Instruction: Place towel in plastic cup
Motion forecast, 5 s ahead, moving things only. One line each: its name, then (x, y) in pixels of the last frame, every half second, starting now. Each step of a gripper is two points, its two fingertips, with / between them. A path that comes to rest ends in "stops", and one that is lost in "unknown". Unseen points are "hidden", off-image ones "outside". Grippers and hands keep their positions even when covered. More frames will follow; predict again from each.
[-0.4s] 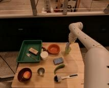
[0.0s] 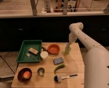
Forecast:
blue-gray towel: (68, 46) (68, 46) (68, 46) (68, 46) (68, 46) (68, 47) (68, 47) (68, 47) (68, 48) stops
robot gripper: (69, 44)/(70, 44) (69, 44)/(70, 45) (69, 44)/(70, 45) (69, 44)/(70, 45) (69, 44)/(70, 45) (69, 45)/(70, 45) (69, 45)/(70, 46) (69, 45)/(70, 46) (69, 46)/(71, 47) (68, 43)/(74, 49) (68, 42)/(74, 50)

